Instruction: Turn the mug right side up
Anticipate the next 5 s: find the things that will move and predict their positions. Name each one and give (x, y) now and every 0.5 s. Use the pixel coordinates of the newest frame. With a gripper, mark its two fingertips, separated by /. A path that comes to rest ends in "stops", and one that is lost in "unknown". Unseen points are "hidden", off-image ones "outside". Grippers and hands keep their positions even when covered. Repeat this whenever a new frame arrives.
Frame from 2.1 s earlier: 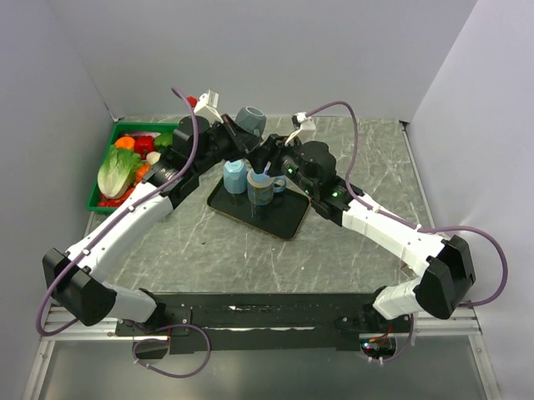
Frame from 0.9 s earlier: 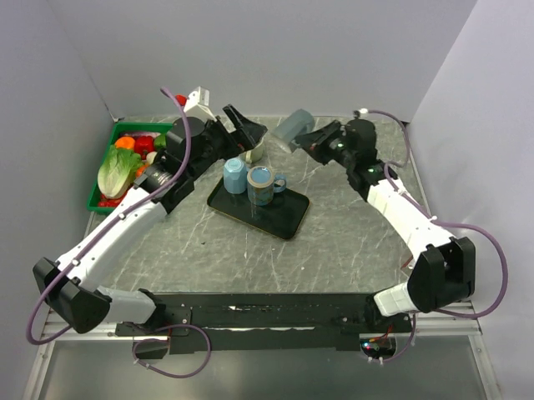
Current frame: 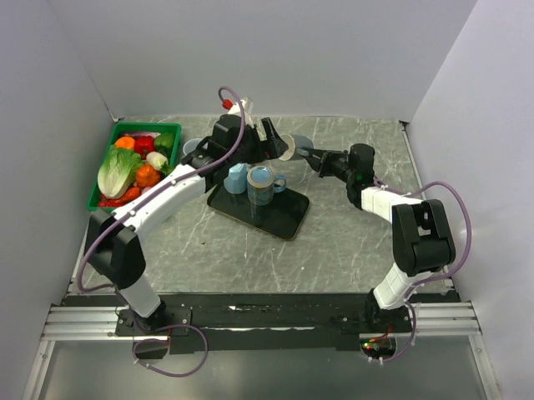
gray mug: (296, 148) (297, 146) (296, 147) (293, 151) (288, 153) (283, 163) (282, 164) (284, 167) (295, 157) (289, 139) (286, 140)
robot's left gripper: (262, 151)/(286, 146) (265, 150)/(285, 145) (278, 143)/(280, 142) (275, 154)/(275, 153) (273, 150)/(274, 149) (273, 162)/(274, 162) (274, 157)/(275, 157) (274, 157)/(274, 157) (252, 144)/(278, 144) (224, 146)/(250, 138) (226, 149)/(251, 141)
robot's right gripper: (303, 148)/(302, 151) (306, 141)/(305, 145) (306, 146)/(305, 149) (309, 147)/(308, 164) (314, 156)/(331, 161) (295, 186)/(311, 172) (296, 186)/(309, 172) (299, 180)/(301, 178) (307, 171)/(310, 169) (297, 154)/(300, 153) (293, 150)/(296, 149)

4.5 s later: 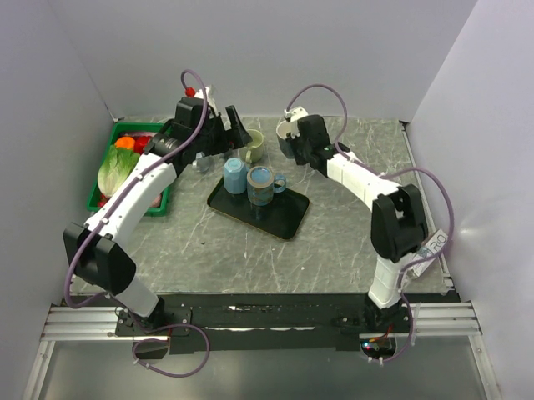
gray mug: (289, 139) (286, 140) (283, 148) (277, 140) (271, 130) stops
robot's left gripper: (224, 146)/(250, 138) (226, 148)/(251, 141) (230, 147)/(255, 140) (231, 146)/(256, 139) (231, 146)/(256, 138) (233, 143)/(258, 135) (247, 132)/(269, 123) (263, 126)/(282, 115) (270, 118)/(283, 109) (273, 118)/(284, 109) (276, 120)/(282, 114)
robot's right gripper: (297, 154)/(300, 153) (293, 150)/(296, 149) (291, 163)/(293, 162) (287, 149)/(290, 148) (280, 147)/(292, 144) (276, 114)/(291, 116) (289, 112)/(303, 118) (302, 133)/(316, 138) (312, 132)/(327, 135) (315, 134)/(331, 137) (320, 136)/(336, 139)

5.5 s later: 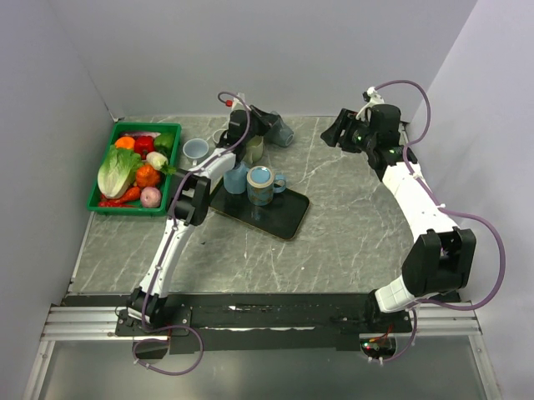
gray mug: (279, 131) (282, 136) (293, 145) (305, 155) (313, 169) (301, 186) (294, 197) (291, 203) (289, 206) (289, 201) (299, 179)
robot's left gripper: (279, 118)/(279, 118) (283, 124)/(283, 124) (304, 145)/(304, 145) (311, 150)/(311, 150) (317, 161)/(317, 162) (304, 181)/(304, 181) (295, 193)/(295, 193) (292, 199)/(292, 199) (289, 200)/(289, 200) (285, 195)/(285, 196) (300, 169)/(299, 179)
robot's right gripper: (322, 135)/(338, 139) (323, 136)/(338, 140) (329, 135)/(344, 142) (330, 144)/(347, 152) (337, 149)/(355, 158) (318, 155)/(331, 155) (306, 169)/(313, 169) (300, 190)/(302, 186) (299, 196)/(299, 193) (296, 193)/(296, 193) (304, 171)/(304, 171)

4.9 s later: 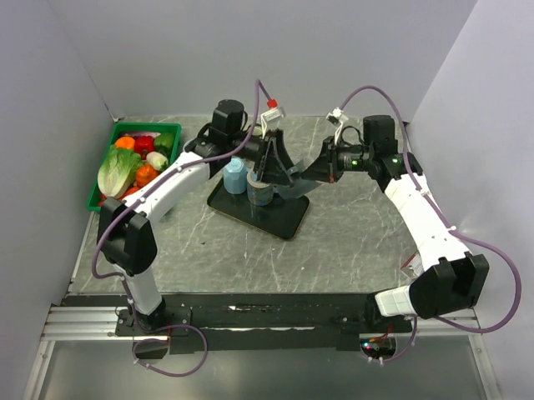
gray mug: (297, 181) (311, 167) (314, 156) (297, 146) (282, 156) stops
robot's left gripper: (299, 175)/(295, 185) (269, 135)/(286, 141) (238, 133)/(262, 134) (236, 141)/(260, 142) (235, 142)/(259, 144) (234, 144)/(258, 145) (232, 143)/(256, 145) (224, 145)/(249, 143) (222, 155)/(247, 148) stops
robot's right gripper: (301, 175)/(301, 175) (313, 160)/(313, 160) (310, 151)/(310, 151) (289, 146)/(289, 146) (274, 158)/(274, 158) (271, 161)/(276, 153) (267, 156)/(278, 141) (275, 171)/(285, 155) (274, 182)/(280, 172) (274, 183)/(278, 174) (275, 200)/(279, 193)

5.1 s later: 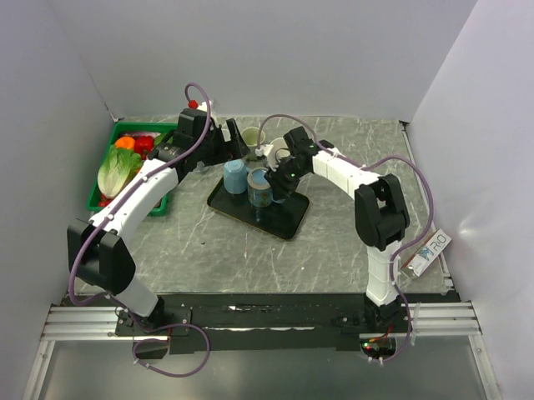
blue butterfly mug: (261, 188) (261, 186) (267, 191) (257, 173) (255, 132) (254, 119) (258, 114) (274, 113) (300, 128) (303, 147) (316, 160)
robot's left gripper: (225, 158)/(249, 151) (225, 160)/(249, 154) (223, 172)/(246, 164) (225, 177)/(244, 165) (236, 170)/(249, 154) (251, 151)/(260, 139) (258, 141)/(260, 135) (263, 136)/(265, 134) (287, 145)/(290, 145) (292, 159)/(296, 158) (306, 168)/(311, 168)
robot's right gripper: (274, 199)/(278, 192) (273, 194)/(275, 190) (278, 199)/(281, 197) (264, 184)/(267, 185) (262, 143)/(264, 145) (260, 132)/(261, 135) (260, 128)/(261, 131) (267, 130)/(268, 133) (293, 154)/(298, 160) (329, 167)/(338, 175) (340, 174)/(352, 182)

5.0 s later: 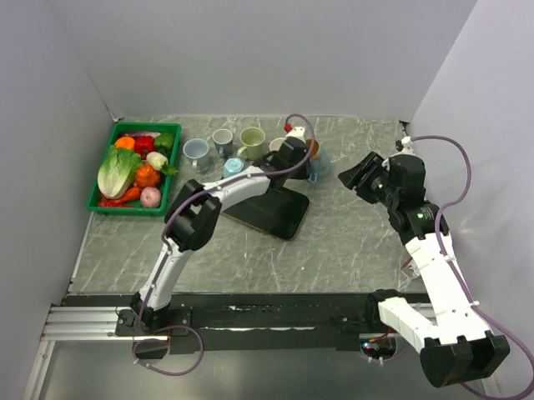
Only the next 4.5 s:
robot's left gripper: (306, 170)/(310, 170) (308, 175)/(312, 176) (306, 161)/(326, 167) (277, 150)/(306, 147) (242, 156)/(264, 141) (241, 170)/(257, 149) (238, 184)/(251, 161) (237, 188)/(246, 169) (240, 187)/(246, 175) (241, 185)/(244, 180)
robot's right gripper: (341, 175)/(352, 182) (341, 178)/(353, 186) (348, 179)/(360, 187) (353, 174)/(369, 184) (352, 175)/(367, 185) (353, 176)/(369, 186) (352, 177)/(368, 187) (352, 177)/(368, 187) (352, 179)/(368, 189) (352, 181)/(368, 191)

